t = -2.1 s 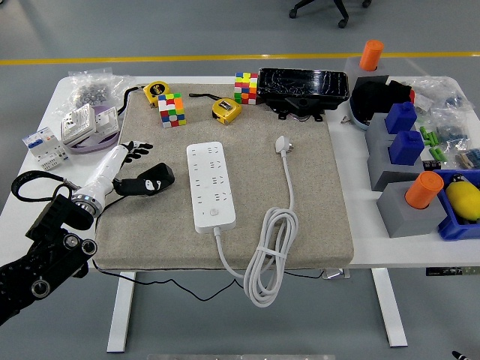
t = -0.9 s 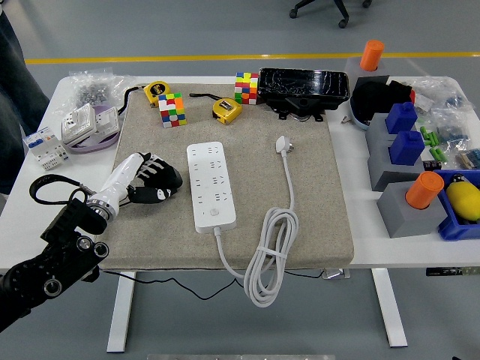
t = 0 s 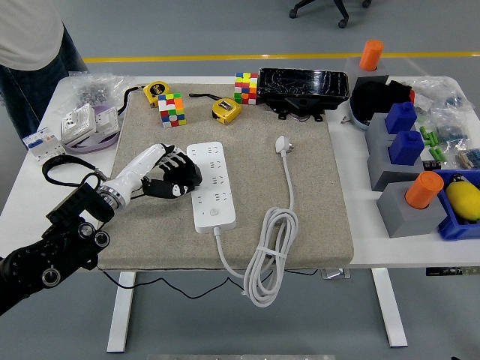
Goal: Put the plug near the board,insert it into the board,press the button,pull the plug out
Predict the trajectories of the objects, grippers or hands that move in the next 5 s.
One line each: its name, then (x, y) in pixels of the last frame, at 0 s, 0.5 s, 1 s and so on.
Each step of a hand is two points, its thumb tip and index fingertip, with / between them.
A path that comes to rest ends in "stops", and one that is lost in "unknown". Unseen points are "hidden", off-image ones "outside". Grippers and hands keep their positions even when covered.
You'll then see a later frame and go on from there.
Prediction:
left robot hand: (193, 187)/(190, 162) (193, 188)/(190, 162) (190, 193)/(188, 166) (189, 186)/(187, 147) (187, 177)/(178, 143) (186, 184)/(178, 161) (195, 190)/(187, 166) (213, 187)/(202, 162) (228, 187)/(224, 167) (230, 190)/(226, 171) (224, 193)/(220, 176)
human hand: outside outside outside outside (96, 56)/(106, 72) (188, 117)/(208, 133) (200, 133)/(218, 145) stops

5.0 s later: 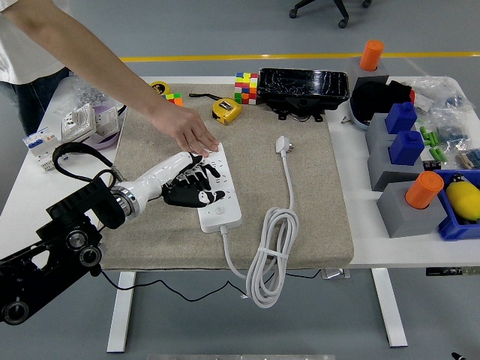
left robot hand: (224, 193)/(220, 176) (210, 232)/(222, 198) (211, 233)/(222, 207) (211, 231)/(223, 207) (223, 208)/(232, 187) (232, 188)/(234, 170) (223, 203)/(223, 185) (208, 225)/(214, 199) (203, 234)/(214, 205) (204, 235)/(215, 211) (206, 222)/(214, 199)
human hand: (200, 133)/(218, 144) (200, 133)/(218, 144) (190, 130)/(212, 142) stops

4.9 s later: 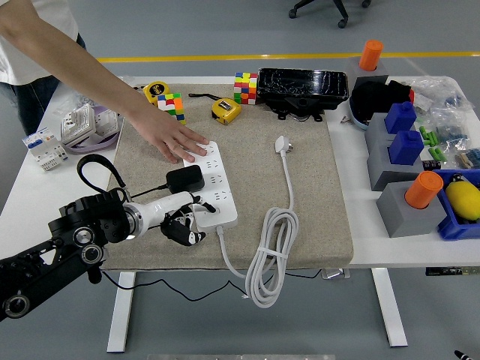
black power adapter plug: (185, 180) (185, 180) (186, 179) (186, 179) (185, 179) (185, 178) (185, 176) (167, 165) (157, 177) (153, 184) (153, 184)
left robot hand: (205, 235)/(215, 211) (212, 172)/(210, 155) (202, 178)/(195, 153) (202, 180)/(194, 158) (200, 185)/(193, 161) (198, 188)/(194, 166) (199, 183)/(194, 161) (179, 173)/(173, 150) (170, 186)/(167, 164) (169, 171)/(151, 134) (123, 127)/(107, 110)

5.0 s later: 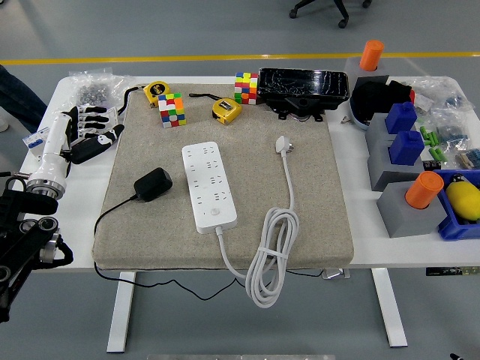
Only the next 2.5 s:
left robot hand: (123, 127)/(107, 110) (103, 120)/(91, 107) (100, 119)/(88, 106) (101, 123)/(89, 110) stops

